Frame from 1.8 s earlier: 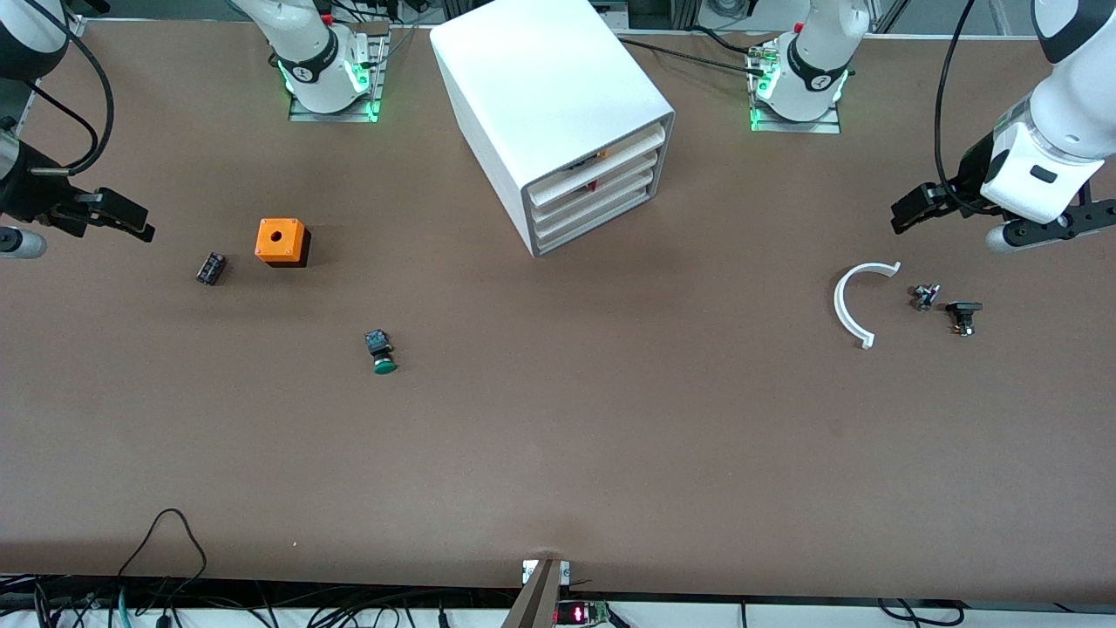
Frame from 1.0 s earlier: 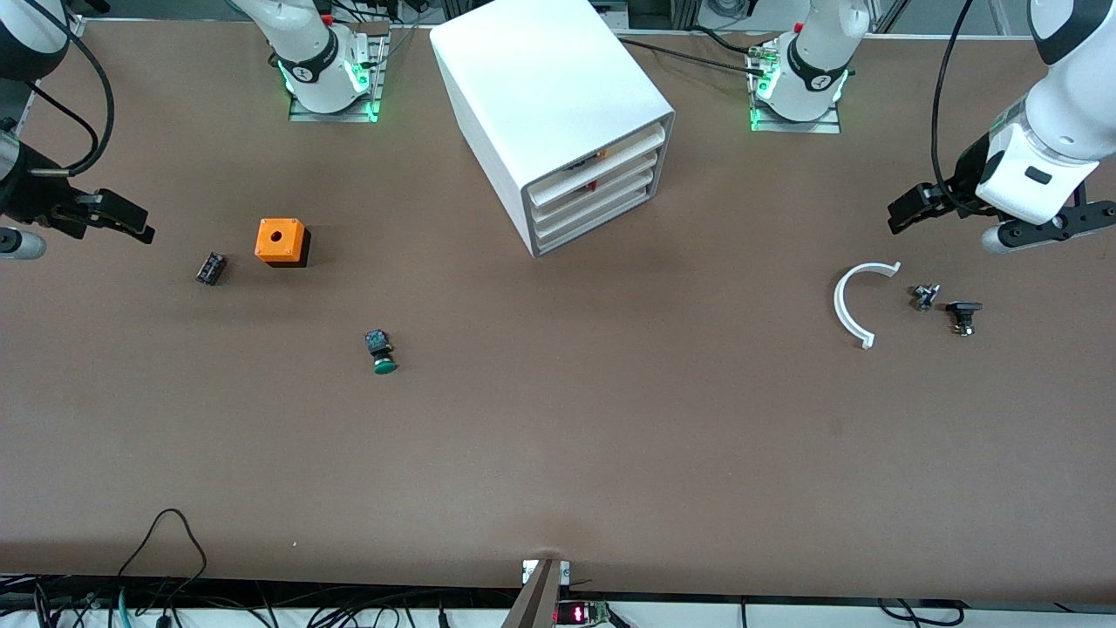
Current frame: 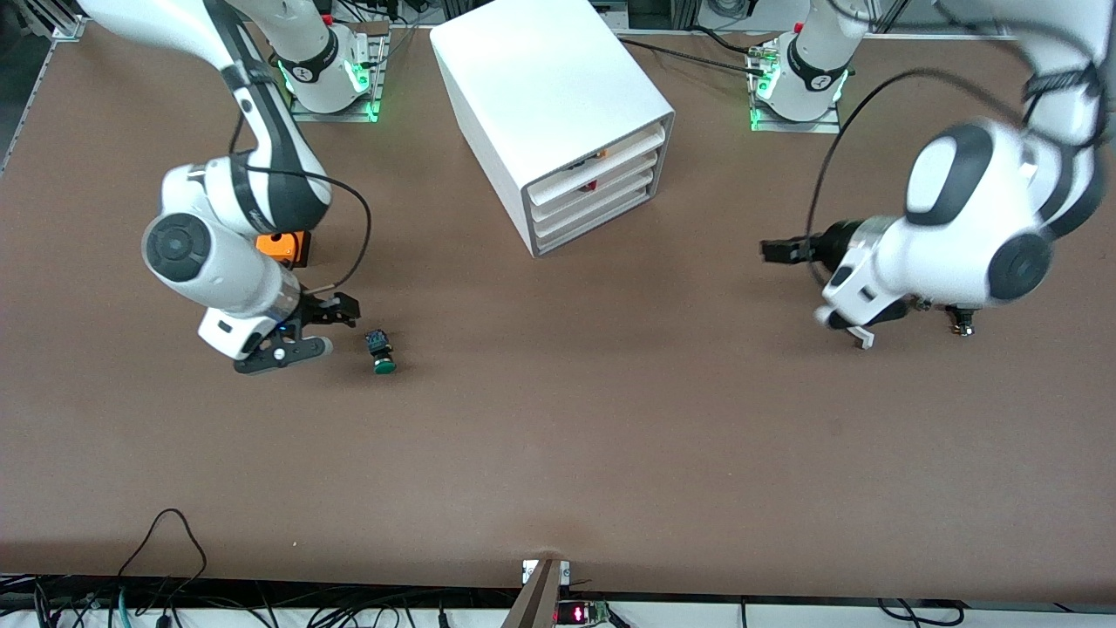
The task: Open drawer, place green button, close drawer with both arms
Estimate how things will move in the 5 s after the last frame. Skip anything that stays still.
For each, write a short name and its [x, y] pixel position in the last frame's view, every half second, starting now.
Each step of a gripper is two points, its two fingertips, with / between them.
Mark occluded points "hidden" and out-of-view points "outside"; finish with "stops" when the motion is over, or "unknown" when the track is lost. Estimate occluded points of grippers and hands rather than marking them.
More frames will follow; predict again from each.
green push button: [380, 351] [380, 351] [380, 351] [379, 357] [395, 362] [464, 360] [551, 326] [605, 271] [616, 254] [617, 263] [617, 263]
white drawer: [568, 180] [568, 180] [568, 180] [570, 182] [580, 192] [613, 231] [624, 244] stops
robot's left gripper: [759, 248]/[807, 241] [655, 265]/[684, 261] [604, 220]/[628, 225] [591, 193]/[614, 201] [621, 230]/[630, 236] [666, 283]/[675, 289] [811, 305]/[849, 331] [926, 223]/[988, 240] [897, 218]/[964, 224] stops
robot's right gripper: [298, 336]/[349, 324] [327, 349]/[372, 338] [356, 348]/[400, 335] [364, 352]/[395, 343] [368, 366]/[388, 361] [425, 375]/[446, 364] [538, 345]/[551, 326] [603, 272]/[603, 252] [603, 269]/[600, 250] [610, 274]/[608, 245] [587, 293]/[601, 247]

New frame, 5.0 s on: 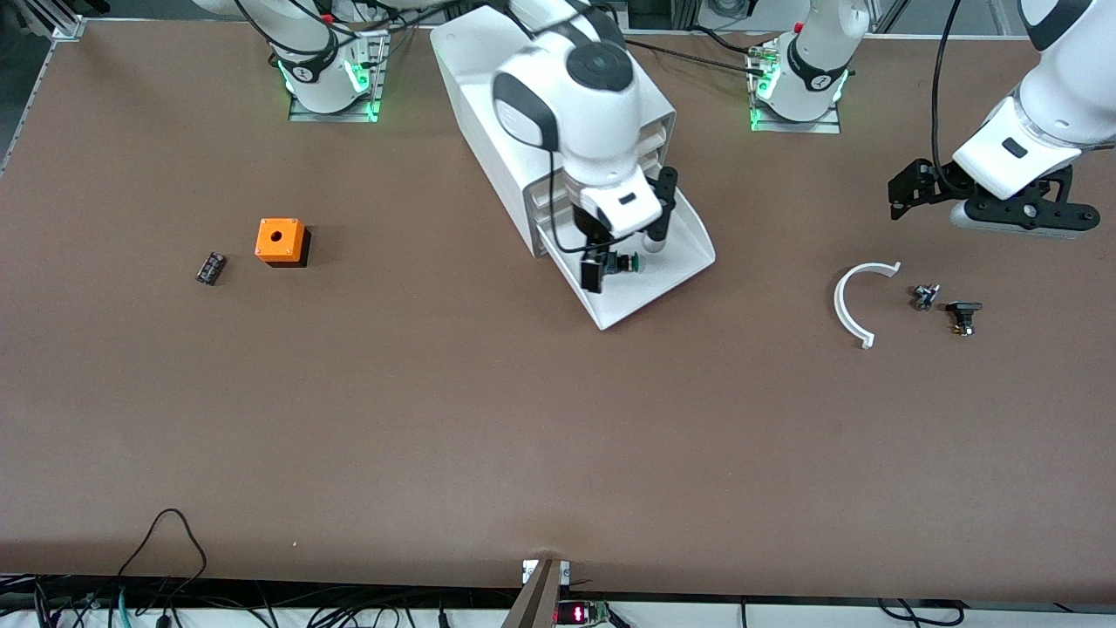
green push button: [617, 263] [617, 263] [617, 263] [617, 263] [617, 263] [596, 235] [583, 218] [582, 216] hidden hidden hidden
white drawer: [624, 244] [624, 244] [624, 244] [624, 244] [624, 244] [600, 215] [587, 199] [581, 192] [568, 180] stops
robot's left gripper: [894, 215]/[963, 221] [878, 227]/[944, 235] [800, 323]/[855, 323] [709, 349]/[755, 339] [681, 343]/[723, 331] [621, 266]/[662, 255] [585, 223]/[628, 213] [611, 256]/[654, 244] [577, 230]/[619, 224] [595, 258]/[636, 248] [729, 293]/[778, 283]
robot's right gripper: [590, 292]/[603, 247] [434, 312]/[482, 272] [234, 323]/[305, 319] [77, 274]/[146, 287] [69, 252]/[136, 265] [69, 245]/[133, 253] stops

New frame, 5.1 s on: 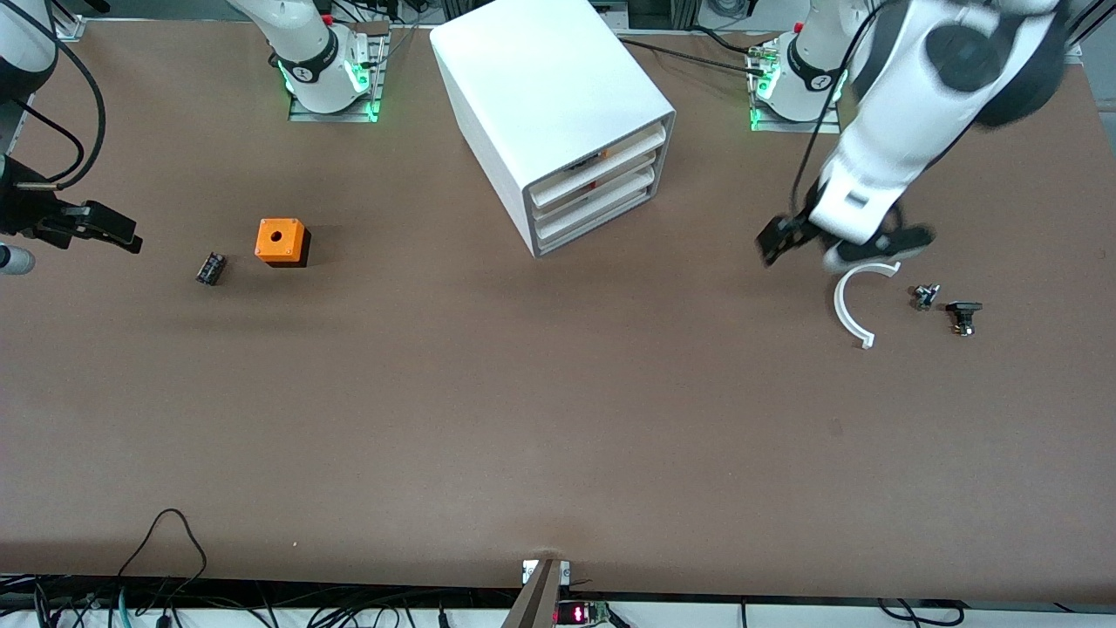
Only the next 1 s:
robot's left gripper: [769, 257]/[823, 245] [888, 196]/[955, 192] [902, 214]/[967, 210]

